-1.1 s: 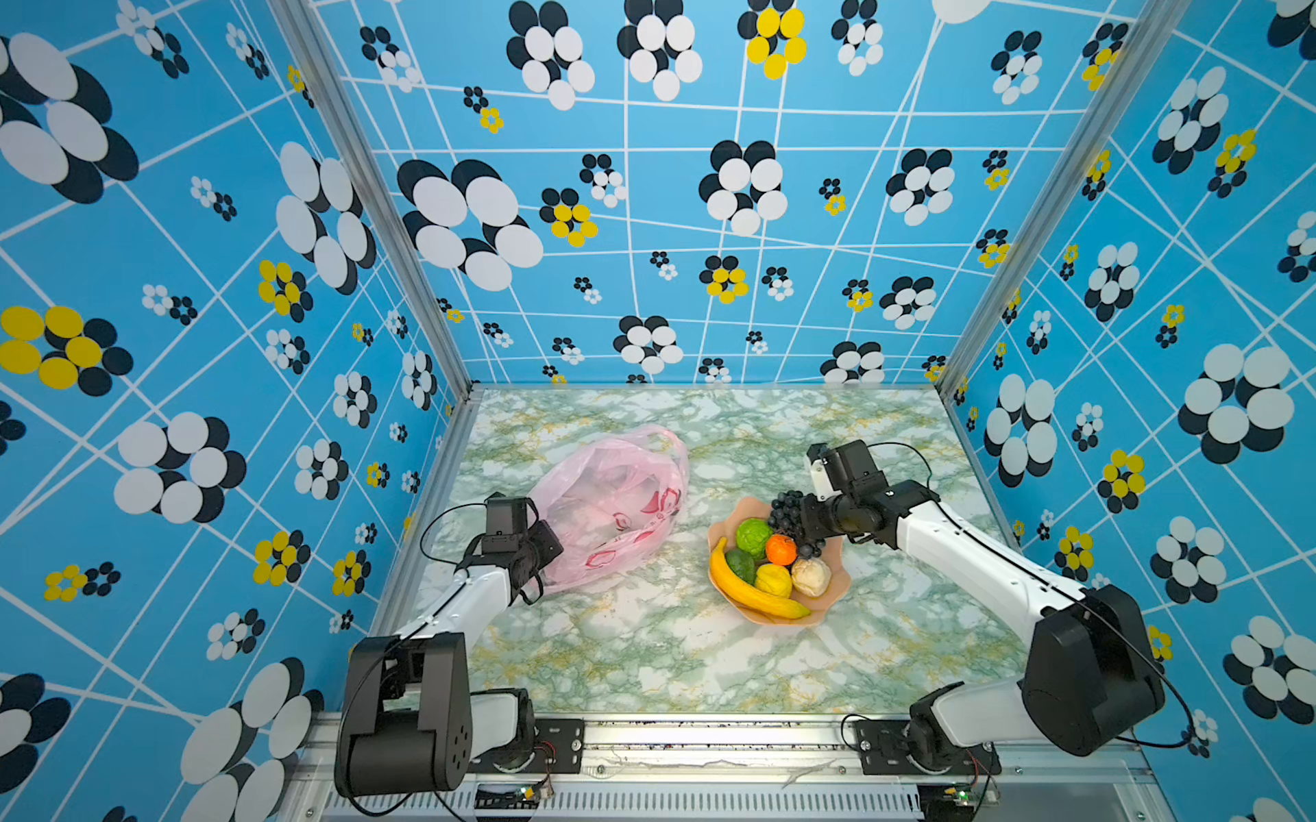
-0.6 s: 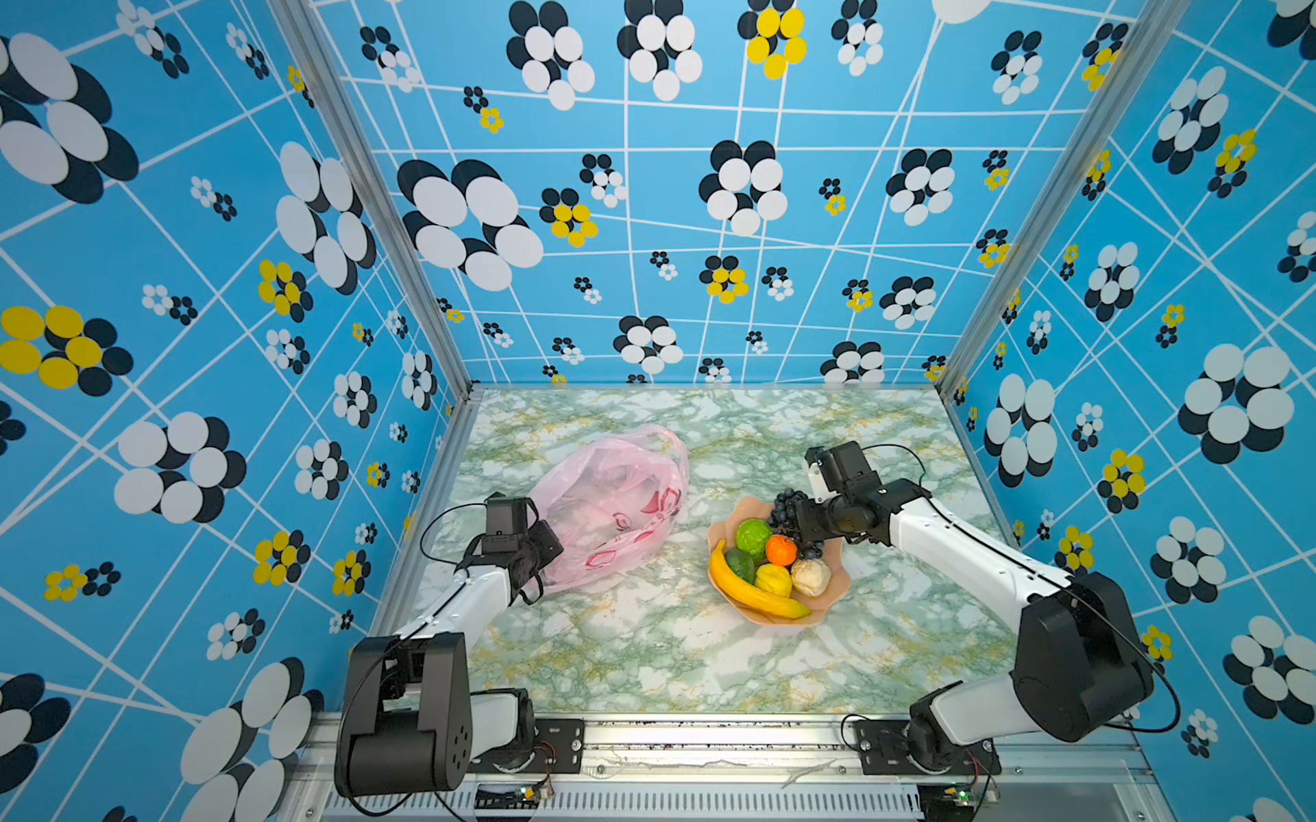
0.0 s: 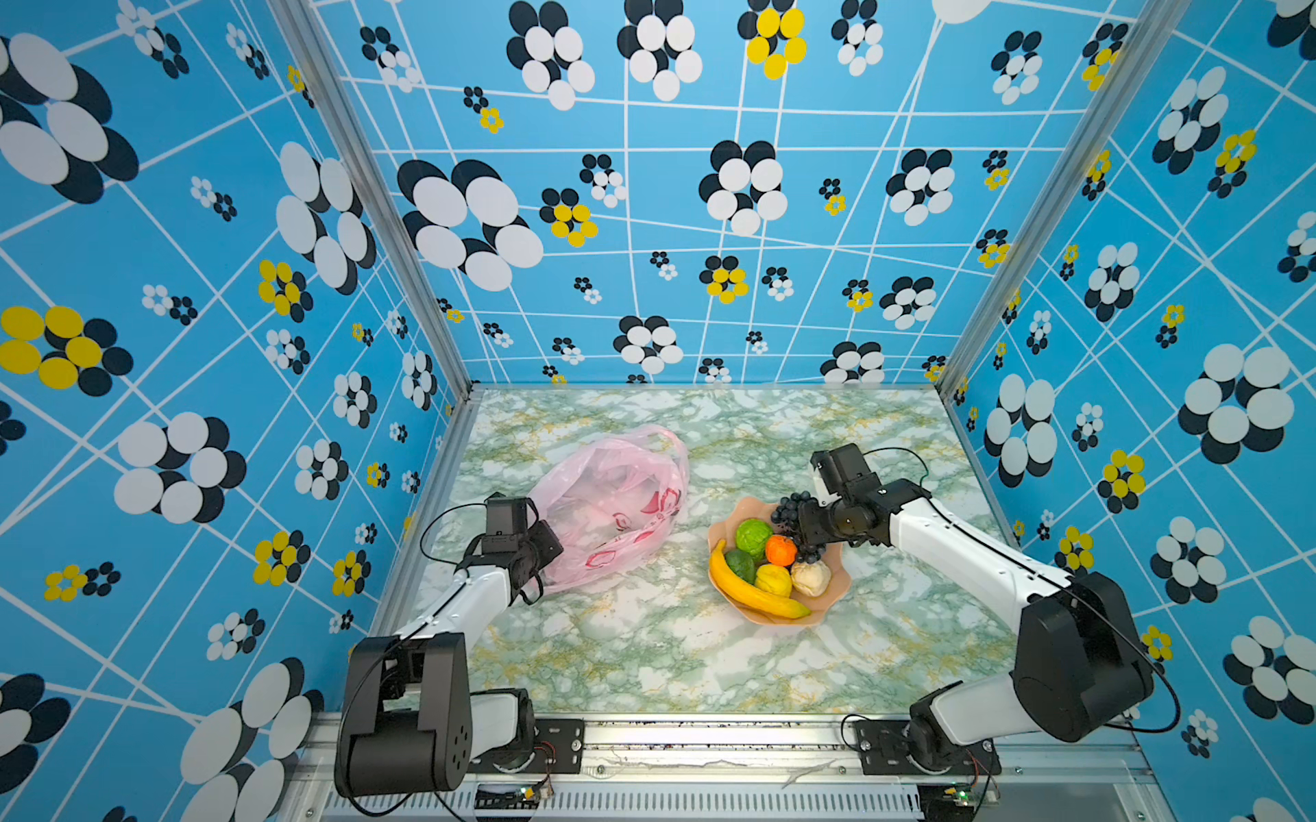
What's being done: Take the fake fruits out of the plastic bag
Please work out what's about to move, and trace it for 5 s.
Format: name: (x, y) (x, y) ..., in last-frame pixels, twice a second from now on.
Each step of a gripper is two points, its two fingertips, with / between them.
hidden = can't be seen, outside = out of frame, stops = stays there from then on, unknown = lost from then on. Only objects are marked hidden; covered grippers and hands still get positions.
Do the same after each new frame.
pink plastic bag: (607, 508) (607, 508) (607, 508) (610, 505) (619, 499) (665, 468) (711, 436) (729, 423) stops
peach bowl of fake fruit: (777, 563) (776, 565) (774, 566) (773, 567) (773, 567) (773, 567) (773, 567) (772, 567) (770, 565) (757, 559) (732, 544)
dark grape bunch: (798, 522) (803, 526) (807, 530) (810, 533) (810, 534) (811, 535) (812, 536) (812, 536) (809, 536) (798, 533) (771, 522)
robot's left gripper: (546, 544)/(546, 544) (546, 544)/(546, 544) (546, 544)/(546, 544) (546, 544)/(546, 544) (564, 536)/(564, 536) (644, 457)/(644, 457) (677, 421)/(687, 419) (662, 435)/(700, 428) (647, 433)/(689, 425) (622, 448)/(664, 436) (587, 470)/(628, 454)
robot's right gripper: (801, 528)/(829, 524) (808, 535)/(836, 532) (813, 537)/(846, 534) (821, 545)/(849, 544) (820, 541)/(861, 540) (858, 512)/(905, 521) (830, 543)/(874, 567) (814, 557)/(849, 585) (796, 561)/(829, 587) (772, 567)/(806, 590) (739, 555)/(774, 574)

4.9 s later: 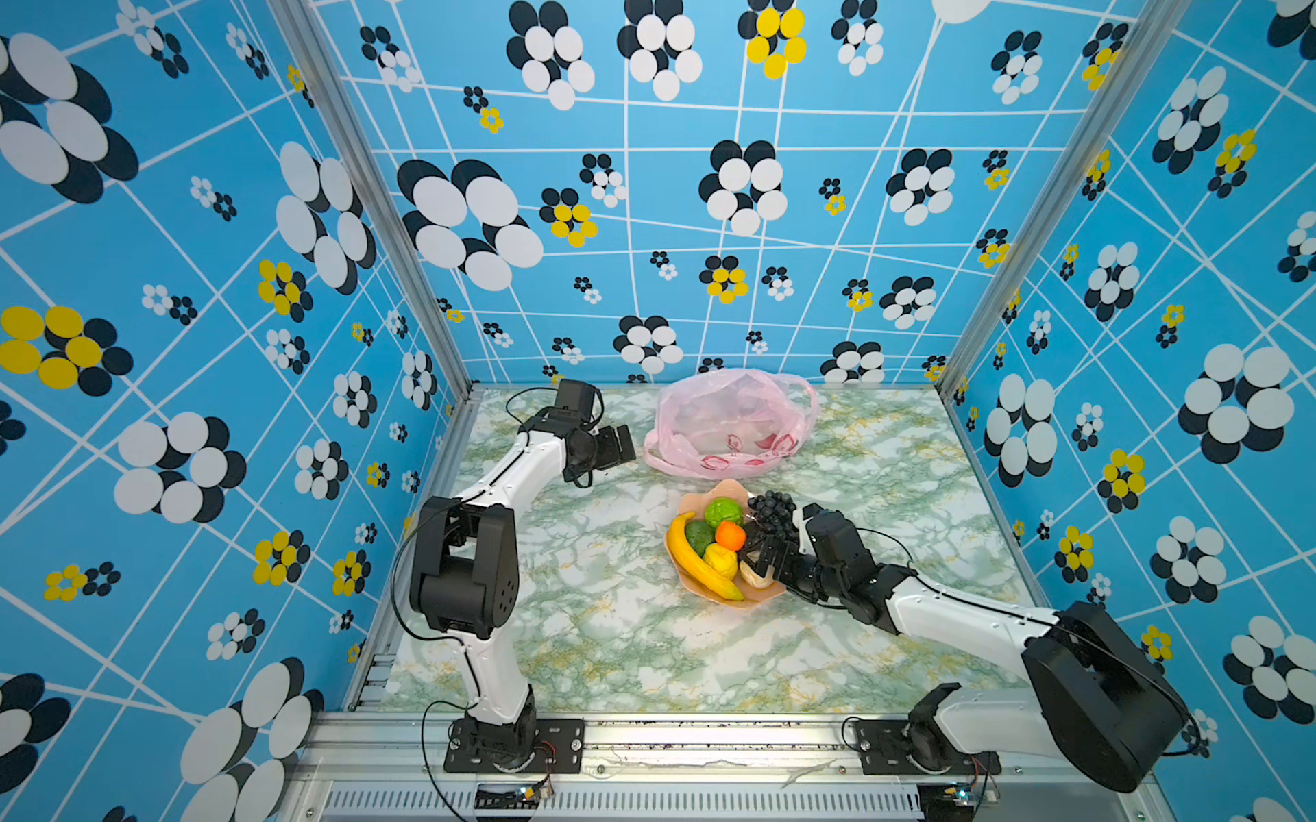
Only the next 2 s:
robot's left gripper: (591, 466)/(632, 451) (575, 485)/(616, 467) (520, 493)/(568, 476) (510, 517)/(560, 511) (522, 499)/(569, 496)
robot's right gripper: (742, 555)/(776, 574) (751, 563)/(790, 576) (845, 501)/(899, 517) (863, 509)/(918, 512) (865, 499)/(915, 506)

